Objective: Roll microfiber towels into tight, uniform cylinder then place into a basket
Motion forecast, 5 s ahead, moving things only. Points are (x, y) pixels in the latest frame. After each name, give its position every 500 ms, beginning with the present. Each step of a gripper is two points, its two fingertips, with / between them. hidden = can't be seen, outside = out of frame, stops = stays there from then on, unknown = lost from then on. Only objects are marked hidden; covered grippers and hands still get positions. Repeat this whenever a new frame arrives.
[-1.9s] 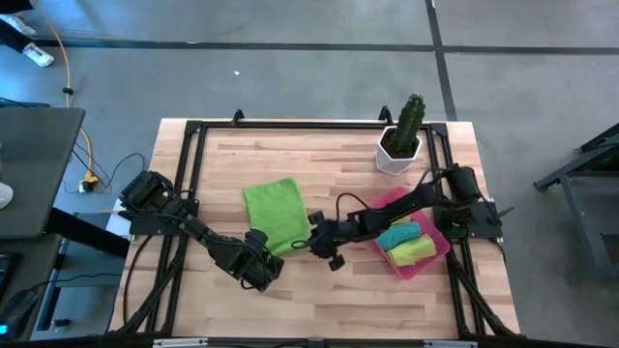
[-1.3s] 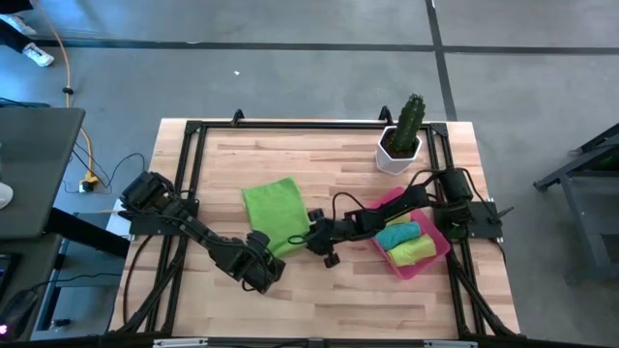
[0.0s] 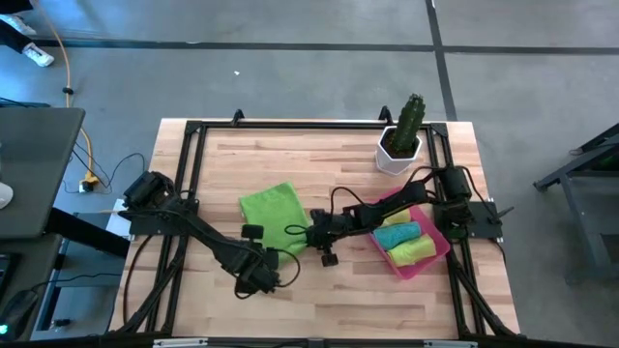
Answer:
robot's left gripper: (257, 253)/(257, 259) (264, 270)/(263, 276) (267, 255)/(266, 267) (258, 248)/(257, 261) (273, 264)/(271, 278) (272, 259)/(270, 272) (268, 257)/(268, 268) (269, 263)/(269, 264) (260, 263)/(260, 264) (263, 268)/(263, 268) (261, 269)/(262, 269)
robot's right gripper: (310, 246)/(310, 246) (310, 246)/(310, 246) (310, 247)/(310, 247) (310, 248)/(310, 247) (310, 248)/(310, 247) (310, 248)/(310, 247) (310, 248)/(310, 247) (309, 251)/(309, 251) (307, 251)/(307, 251) (304, 243)/(304, 239) (309, 260)/(305, 254)

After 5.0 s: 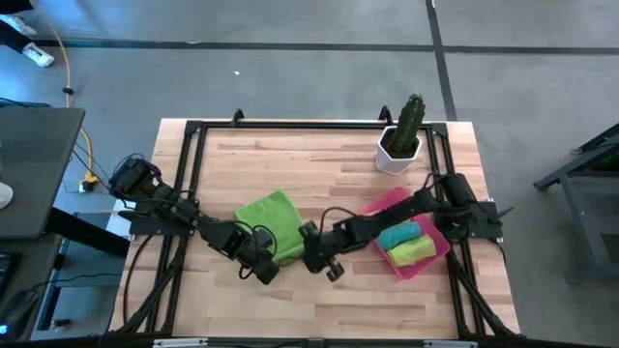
robot's left gripper: (261, 269)/(262, 269) (263, 270)/(263, 270) (263, 270)/(263, 270) (263, 270)/(264, 270) (264, 270)/(264, 271) (266, 272)/(266, 272) (266, 272)/(267, 272) (266, 272)/(267, 272) (266, 272)/(267, 272) (267, 272)/(267, 272) (270, 276)/(272, 278)
robot's right gripper: (309, 260)/(305, 254) (306, 254)/(304, 248) (307, 251)/(303, 243) (304, 248)/(299, 238) (310, 249)/(305, 238) (313, 261)/(307, 249) (313, 263)/(307, 251) (310, 257)/(305, 245) (305, 249)/(300, 238) (304, 248)/(299, 238) (305, 245)/(305, 244)

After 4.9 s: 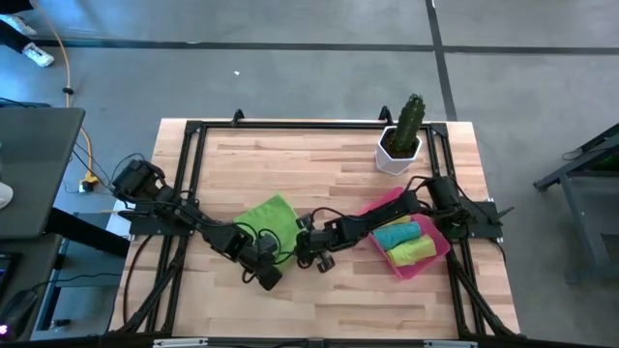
green microfiber towel: (272, 232) (274, 236) (277, 240) (278, 240) (279, 240) (279, 241) (280, 243) (280, 244) (280, 244) (280, 245) (280, 249)
robot's left gripper: (269, 273)/(270, 274) (270, 287)/(271, 291) (283, 276)/(284, 281) (279, 273)/(279, 284) (274, 266)/(275, 279) (271, 275)/(271, 280) (269, 280)/(269, 281) (269, 281)/(269, 282) (271, 283)/(271, 284) (272, 282)/(272, 284) (277, 292)/(277, 293)
robot's right gripper: (305, 245)/(304, 243) (310, 250)/(310, 250) (313, 252)/(313, 252) (312, 250)/(312, 250) (311, 250)/(311, 250) (317, 248)/(316, 245) (328, 267)/(324, 264) (323, 264)/(321, 262) (319, 270)/(312, 260) (315, 265)/(308, 254) (313, 258)/(310, 250)

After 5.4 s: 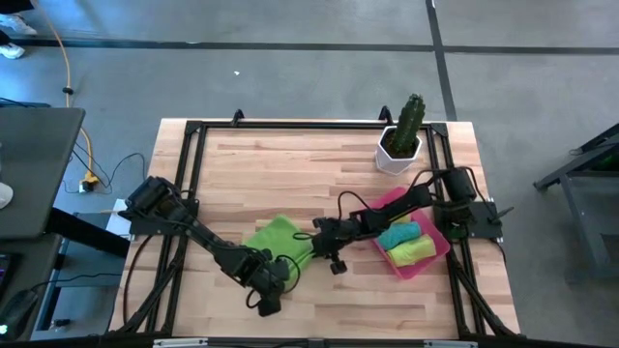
green microfiber towel: (280, 249) (285, 247) (288, 242) (291, 236) (294, 230) (294, 243) (294, 248) stops
robot's left gripper: (275, 290)/(275, 293) (260, 280)/(261, 288) (281, 276)/(282, 285) (274, 256)/(275, 264) (273, 245)/(273, 252) (272, 266)/(272, 274) (273, 273)/(274, 280) (272, 274)/(273, 281) (272, 275)/(273, 281) (273, 273)/(275, 279) (276, 285)/(278, 291)
robot's right gripper: (313, 256)/(313, 255) (318, 255)/(318, 255) (320, 253)/(320, 253) (316, 252)/(316, 252) (317, 253)/(317, 253) (318, 250)/(318, 248) (322, 256)/(319, 249) (323, 280)/(319, 270) (319, 274)/(316, 263) (322, 270)/(318, 257) (322, 267)/(321, 261)

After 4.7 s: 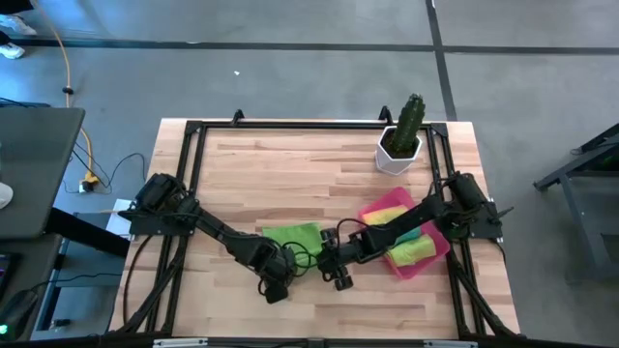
robot's left gripper: (275, 276)/(276, 282) (277, 287)/(279, 293) (279, 276)/(279, 284) (279, 279)/(278, 286) (281, 262)/(280, 269) (274, 277)/(274, 283) stops
robot's right gripper: (322, 271)/(319, 258) (323, 265)/(322, 264) (323, 269)/(323, 269) (324, 267)/(324, 267) (324, 268)/(324, 268) (322, 267)/(322, 263) (327, 277)/(323, 270) (327, 278)/(324, 271) (324, 268)/(319, 257) (320, 264)/(316, 253) (319, 258)/(315, 248)

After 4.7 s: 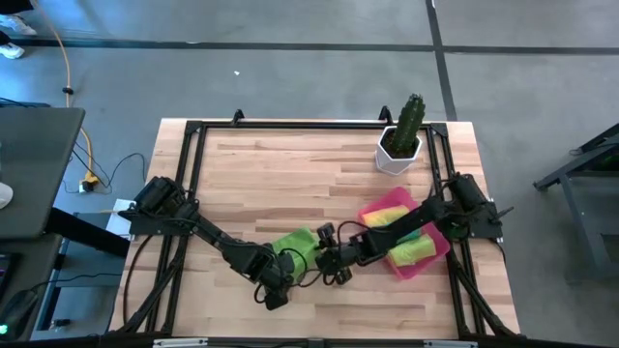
robot's left gripper: (276, 279)/(277, 285) (277, 279)/(278, 286) (274, 290)/(275, 296) (283, 285)/(283, 293) (285, 271)/(285, 278) (285, 260)/(285, 267) (277, 266)/(277, 273) (275, 274)/(276, 280) stops
robot's right gripper: (319, 260)/(315, 249) (319, 257)/(317, 251) (321, 262)/(321, 261) (325, 266)/(325, 266) (327, 265)/(327, 265) (327, 265)/(328, 265) (326, 264)/(326, 263) (322, 254)/(319, 247) (325, 277)/(321, 268) (322, 267)/(319, 255) (326, 280)/(322, 267)

